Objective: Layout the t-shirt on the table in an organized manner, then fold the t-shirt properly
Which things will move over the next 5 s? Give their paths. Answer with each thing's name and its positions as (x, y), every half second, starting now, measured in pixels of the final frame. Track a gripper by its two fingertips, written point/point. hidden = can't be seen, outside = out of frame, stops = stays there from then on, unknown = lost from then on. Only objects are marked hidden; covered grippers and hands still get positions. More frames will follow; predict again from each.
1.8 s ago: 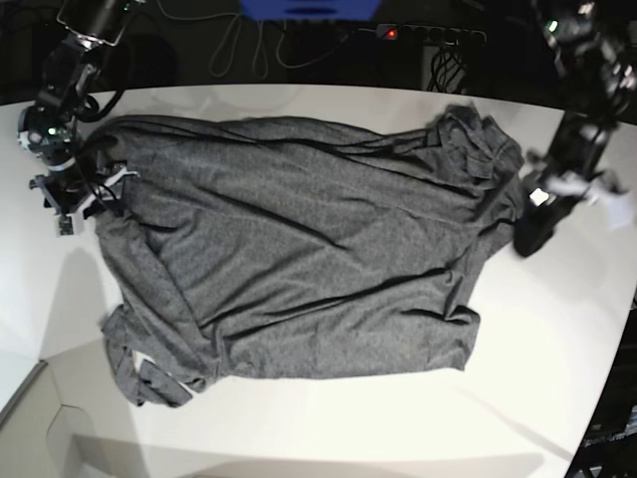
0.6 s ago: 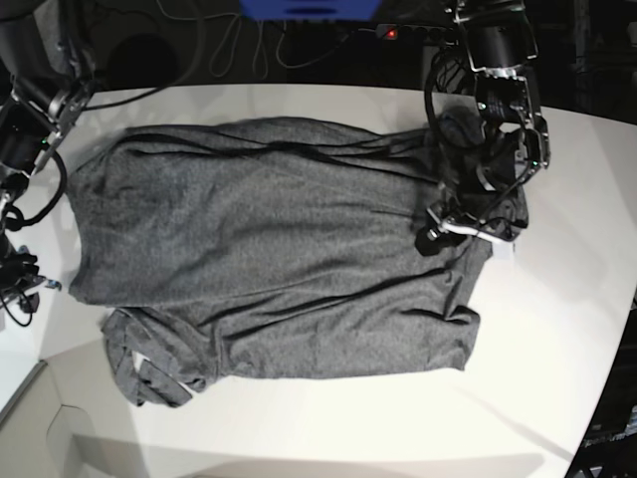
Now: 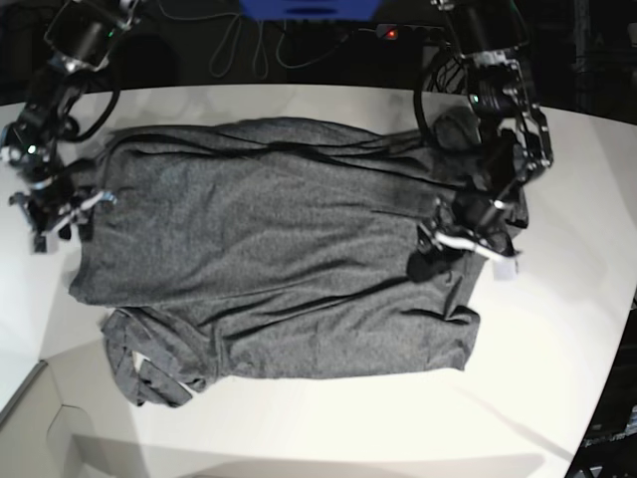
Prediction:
grey long-sleeve t-shirt: (291, 249) (288, 233) (286, 217) (294, 214) (302, 211) (305, 208) (308, 204) (309, 203) (310, 203) (314, 203) (316, 203)
robot's left gripper: (431, 271)/(415, 278) (437, 219)/(424, 227) (482, 204)/(466, 212) (416, 311)/(401, 320) (482, 313)/(467, 322) (500, 308)/(484, 317) (494, 316)/(479, 325) (509, 316)/(495, 326) (511, 273)/(496, 280) (516, 256)/(501, 263) (505, 308)/(488, 314)
robot's right gripper: (88, 237)/(70, 236) (97, 192)/(77, 190) (82, 147)/(60, 147) (117, 228)/(93, 229) (154, 217)/(132, 219) (195, 164)/(173, 172) (120, 222)/(95, 229) (125, 350)/(104, 350) (124, 332)/(102, 326) (255, 333)/(240, 336) (288, 362)/(271, 374)

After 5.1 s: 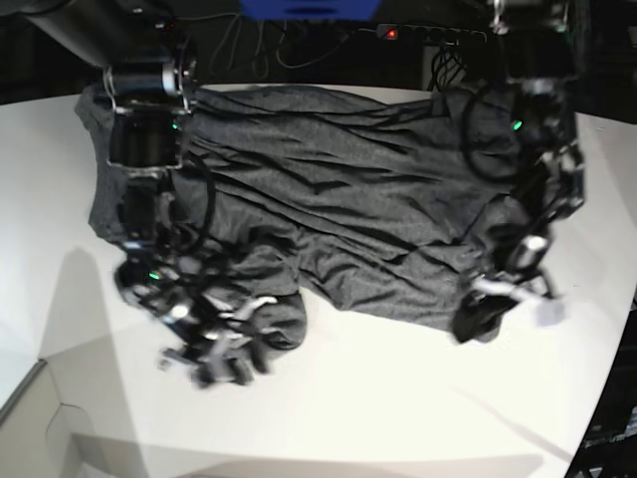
grey long-sleeve t-shirt: (316, 203) (318, 201) (318, 201) (320, 204) (325, 205) stops
robot's left gripper: (474, 331)/(457, 337) (316, 374)/(286, 371) (325, 336)/(282, 328) (307, 370)/(304, 371) (394, 441)/(392, 441) (406, 398)/(401, 400) (418, 442)/(408, 447) (387, 390)/(351, 398) (388, 351)/(355, 362) (394, 421)/(391, 423) (458, 402)/(455, 410)
robot's right gripper: (264, 367)/(246, 377) (119, 268)/(100, 272) (90, 241)/(71, 243) (92, 224)/(74, 227) (132, 200)/(114, 202) (135, 202)/(118, 203) (135, 201)/(117, 202) stops

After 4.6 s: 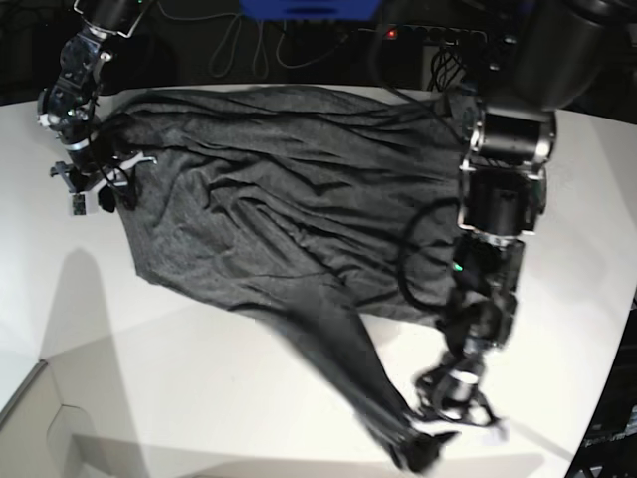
grey long-sleeve t-shirt: (328, 208) (328, 208) (327, 207) (326, 207) (324, 209) (313, 214) (293, 219) (294, 219) (297, 213) (297, 206) (297, 206)
robot's left gripper: (417, 463)/(414, 465) (457, 370)/(454, 379) (459, 294)/(455, 324) (480, 345)/(455, 367) (479, 290)/(452, 309) (480, 275)/(454, 294) (470, 288)/(444, 308) (435, 310)/(402, 327) (510, 280)/(485, 302) (509, 301)/(478, 317) (556, 262)/(528, 282)
robot's right gripper: (135, 196)/(118, 198) (135, 196)/(118, 197) (135, 196)/(118, 198) (135, 199)/(117, 202) (236, 284)/(218, 293) (150, 292)/(148, 291) (83, 292)/(81, 291) (149, 293)/(146, 293) (97, 260)/(95, 259) (125, 287)/(104, 288) (245, 323)/(215, 334)

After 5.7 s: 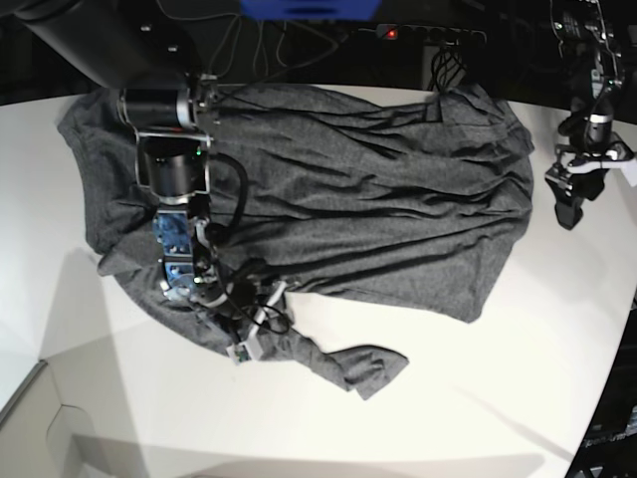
robot's left gripper: (590, 203)/(568, 227) (590, 204)/(568, 228) (584, 217)/(562, 241) (558, 240)/(533, 260) (558, 232)/(533, 252) (558, 233)/(533, 253) (529, 268)/(501, 285) (445, 356)/(411, 366) (344, 322)/(300, 325) (324, 306)/(288, 304) (320, 305)/(299, 304)
robot's right gripper: (289, 319)/(267, 325) (285, 316)/(284, 317) (349, 232)/(347, 233) (322, 256)/(306, 272) (328, 287)/(301, 301) (320, 302)/(318, 303) (328, 285)/(326, 287) (331, 188)/(329, 191) stops

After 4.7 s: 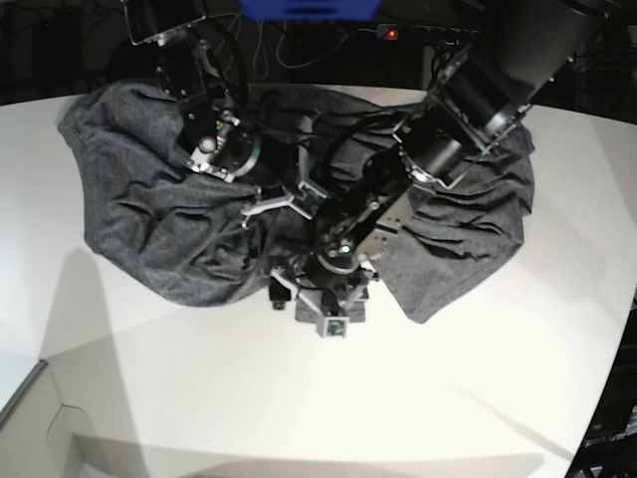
robot's left gripper: (318, 304)/(277, 303) (314, 305)/(313, 305) (353, 374)/(353, 374) (477, 281)/(477, 282) (498, 243)/(488, 256) (463, 282)/(450, 298) (462, 285)/(449, 305) (450, 272)/(435, 293) (443, 274)/(443, 275) (477, 286)/(477, 287) (458, 265)/(440, 290)

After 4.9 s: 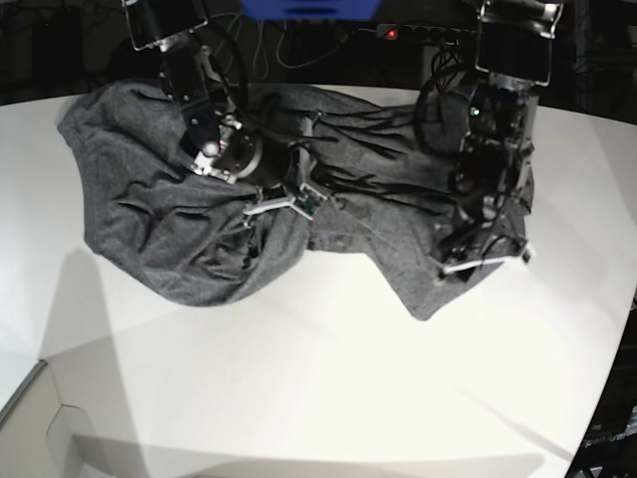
grey long-sleeve t-shirt: (296, 190) (296, 190) (296, 190) (296, 190) (296, 191) (297, 195) (296, 195) (296, 194) (296, 194) (304, 196) (323, 200)
robot's left gripper: (465, 256)/(448, 282) (441, 290)/(418, 314) (441, 269)/(419, 292) (437, 268)/(426, 279) (427, 284)/(426, 285) (454, 390)/(454, 390) (450, 429)/(450, 429) (487, 361)/(487, 361) (459, 344)/(459, 344) (458, 303)/(458, 303) (566, 278)/(566, 278)
robot's right gripper: (329, 187)/(327, 190) (329, 187)/(327, 190) (328, 194)/(327, 197) (328, 195)/(326, 197) (328, 195)/(326, 197) (315, 245)/(313, 247) (289, 279)/(287, 281) (344, 200)/(333, 217) (338, 202)/(325, 221) (340, 235)/(317, 265) (307, 228)/(277, 260)

